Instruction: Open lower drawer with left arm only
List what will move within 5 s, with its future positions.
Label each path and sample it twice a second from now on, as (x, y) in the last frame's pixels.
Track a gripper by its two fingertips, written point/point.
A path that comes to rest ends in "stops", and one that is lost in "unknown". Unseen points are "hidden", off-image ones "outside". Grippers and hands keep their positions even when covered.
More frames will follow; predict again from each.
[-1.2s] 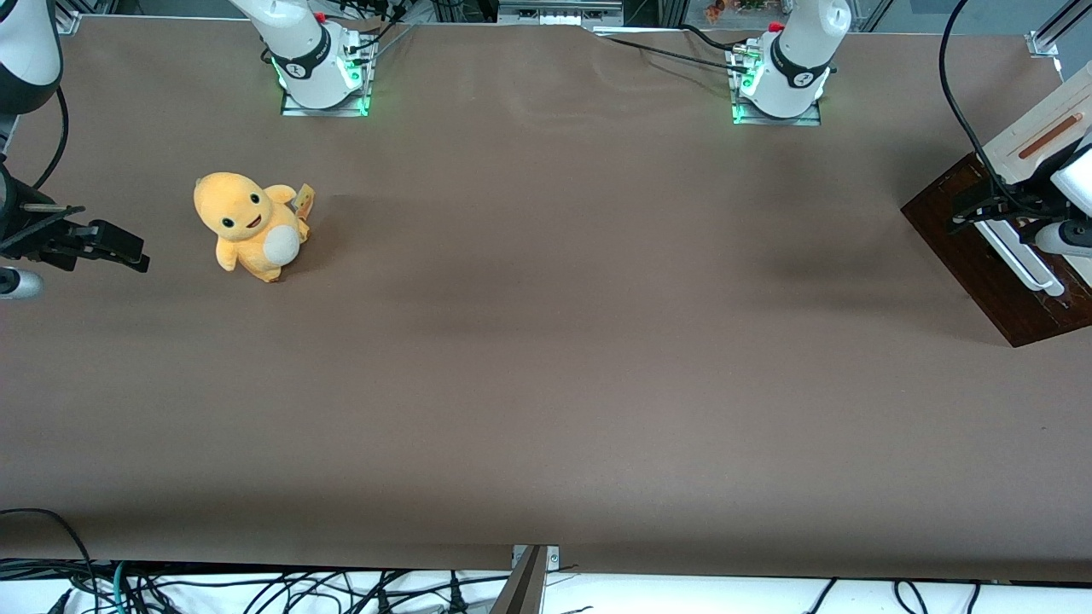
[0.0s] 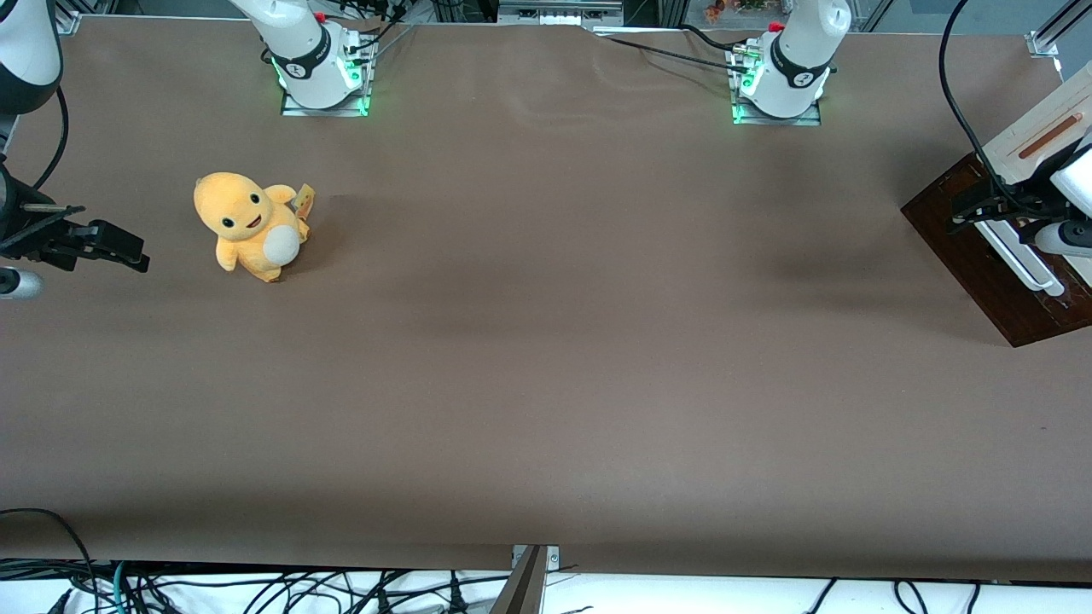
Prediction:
wooden lower drawer with white handle: (1051, 241) (1051, 241) (1051, 241) (1051, 241) (1051, 241) (1051, 241) (1051, 241) (1051, 241) (1047, 242) (1038, 244) (1027, 247)
gripper: (949, 227)/(1017, 235) (949, 227)/(1017, 235) (945, 230)/(1013, 238) (916, 257)/(978, 254) (923, 266)/(986, 257) (955, 260)/(1017, 255) (971, 256)/(1032, 253) (990, 252)/(1032, 250) (1001, 251)/(1021, 249) (990, 258)/(1009, 257) (979, 265)/(998, 264)

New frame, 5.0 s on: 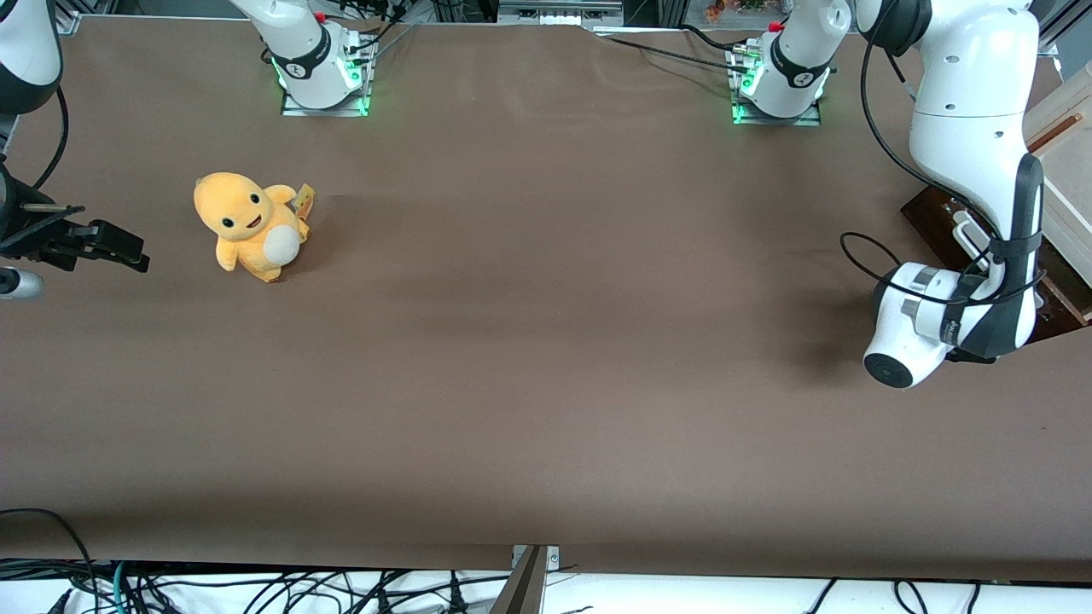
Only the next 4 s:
gripper: (980, 264)/(1000, 263) (970, 270)/(989, 269) (935, 282)/(982, 281) (879, 309)/(937, 295) (870, 322)/(929, 308) (915, 304)/(979, 299) (917, 294)/(983, 292) (923, 277)/(988, 279) (930, 252)/(998, 260)

